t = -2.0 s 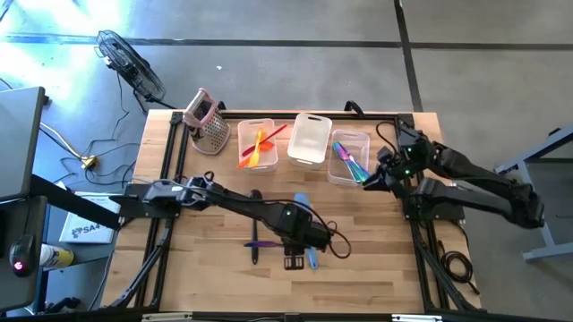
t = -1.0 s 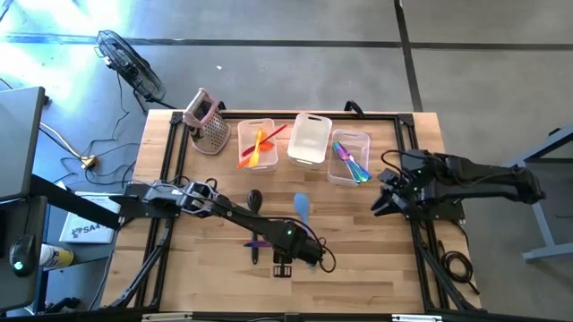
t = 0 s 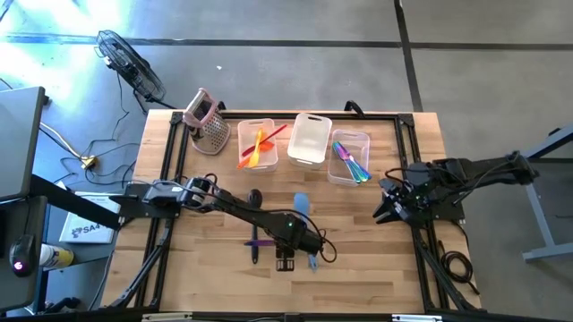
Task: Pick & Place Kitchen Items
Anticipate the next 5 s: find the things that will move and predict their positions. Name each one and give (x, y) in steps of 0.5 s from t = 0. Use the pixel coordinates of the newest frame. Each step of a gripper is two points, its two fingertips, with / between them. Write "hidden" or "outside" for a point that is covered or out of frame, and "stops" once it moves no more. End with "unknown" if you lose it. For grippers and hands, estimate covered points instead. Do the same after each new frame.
iridescent metal knife: (272, 243) (272, 243) (268, 236) hidden hidden hidden hidden hidden (337, 171) stops
robot's left gripper: (283, 244)/(283, 252) (282, 248)/(282, 251) (279, 235)/(279, 237) (313, 185)/(314, 188) (357, 168)/(358, 171) (357, 172)/(358, 174) (357, 173)/(358, 176) (356, 176)/(357, 178) (356, 173)/(356, 175) stops
robot's right gripper: (377, 223)/(374, 218) (376, 223)/(373, 217) (378, 226)/(373, 221) (373, 215)/(368, 208) (368, 187)/(366, 179) (369, 174)/(369, 170) (364, 176)/(364, 172) (363, 177)/(363, 172) (355, 174)/(355, 169) (353, 167)/(354, 163) (353, 165)/(354, 161)

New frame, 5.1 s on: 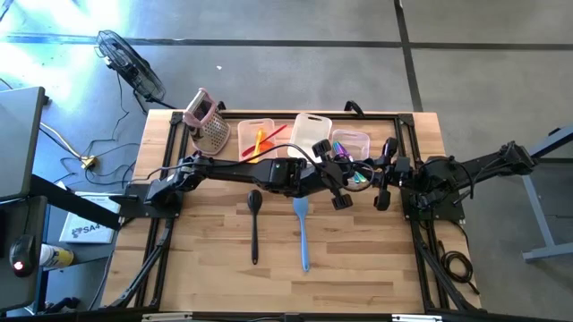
iridescent metal knife: (337, 170) (338, 170) (346, 164) (360, 153) (355, 154) (350, 153) (344, 153) (343, 156) (341, 160) (339, 162) (338, 164)
robot's left gripper: (353, 169)/(354, 172) (352, 170)/(355, 177) (337, 181)/(339, 188) (314, 208)/(317, 214) (317, 216)/(319, 223) (316, 223)/(319, 230) (316, 227)/(319, 234) (316, 225)/(319, 232) (316, 225)/(319, 232) (316, 223)/(318, 230) (299, 219)/(302, 226)
robot's right gripper: (353, 164)/(353, 162) (352, 167)/(352, 166) (356, 165)/(356, 165) (365, 151)/(365, 151) (360, 147)/(360, 147) (350, 143)/(350, 143) (341, 141)/(341, 140) (344, 141)/(344, 140) (347, 153)/(348, 149) (348, 159)/(352, 152) (353, 156)/(357, 149)

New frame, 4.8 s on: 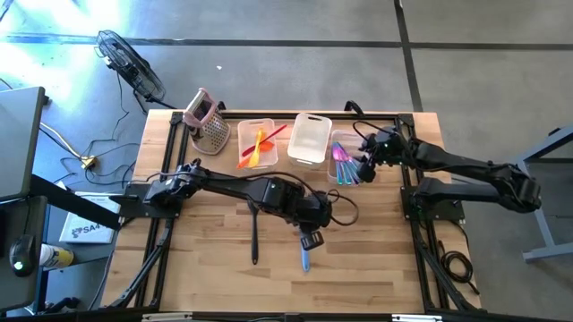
robot's left gripper: (314, 218)/(316, 225) (279, 225)/(284, 231) (275, 224)/(282, 232) (268, 233)/(283, 247) (251, 257)/(269, 266) (258, 257)/(275, 265) (247, 254)/(265, 262) (238, 248)/(255, 256) (243, 244)/(260, 251) (251, 249)/(267, 256) (255, 251)/(270, 256)
robot's right gripper: (354, 156)/(358, 149) (356, 157)/(358, 150) (358, 158)/(361, 150) (360, 161)/(363, 154) (359, 163)/(362, 156) (359, 163)/(362, 156) (360, 164)/(363, 157) (358, 165)/(361, 158) (355, 169)/(358, 162) (355, 173)/(356, 167) (355, 175)/(356, 169)

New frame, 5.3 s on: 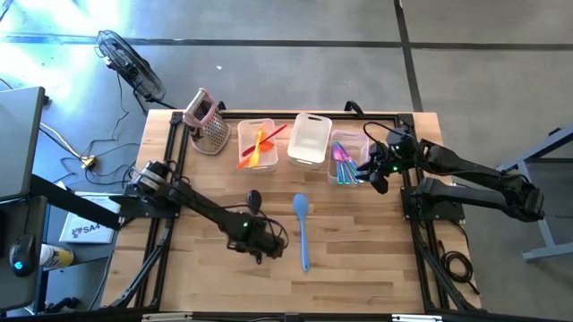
black spoon: (256, 226) (256, 226) (260, 226) (261, 226) (263, 226) (265, 222) (273, 204) (285, 180) (296, 156) stops
robot's left gripper: (249, 247)/(266, 250) (245, 245)/(258, 247) (246, 246)/(251, 247) (247, 248)/(252, 249) (253, 246)/(257, 248) (253, 248)/(257, 250) (260, 222)/(265, 225) (273, 172)/(278, 174) (289, 174)/(293, 176) (291, 169)/(296, 169) (295, 167)/(300, 167)
robot's right gripper: (355, 176)/(356, 169) (355, 177)/(356, 171) (355, 179)/(355, 173) (355, 189)/(354, 182) (354, 194)/(353, 186) (353, 198)/(352, 191) (352, 200)/(351, 193) (359, 210)/(355, 203) (360, 209)/(357, 201) stops

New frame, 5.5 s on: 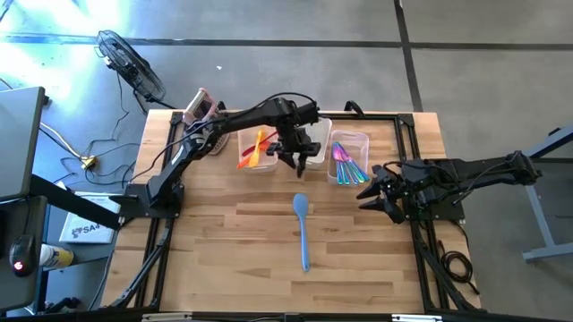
robot's left gripper: (295, 170)/(303, 170) (310, 170)/(319, 169) (300, 167)/(310, 166) (292, 197)/(302, 201) (310, 218)/(319, 226) (288, 223)/(290, 226) (263, 224)/(263, 224) (245, 217)/(245, 217) (212, 201)/(212, 201) (222, 230)/(222, 230) (218, 228)/(218, 228)
robot's right gripper: (359, 206)/(357, 198) (359, 208)/(357, 200) (364, 218)/(361, 210) (368, 222)/(364, 214) (373, 230)/(367, 222) (366, 218)/(359, 211) (363, 225)/(354, 220) (360, 240)/(349, 231) (336, 241)/(330, 233) (332, 237)/(326, 226) (331, 236)/(326, 225)

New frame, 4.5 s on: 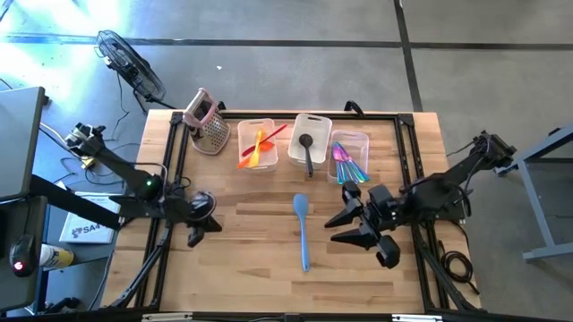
robot's left gripper: (222, 230)/(222, 230) (218, 228)/(218, 228) (221, 207)/(221, 207) (224, 205)/(224, 205) (226, 206)/(226, 206) (227, 215)/(227, 215) stops
robot's right gripper: (332, 237)/(326, 226) (331, 236)/(326, 225) (319, 215)/(314, 205) (334, 230)/(320, 204) (324, 199)/(328, 173) (310, 232)/(318, 214) (301, 242)/(315, 230) (292, 242)/(306, 232) (289, 251)/(304, 242) (303, 239)/(320, 232) (300, 244)/(316, 236)

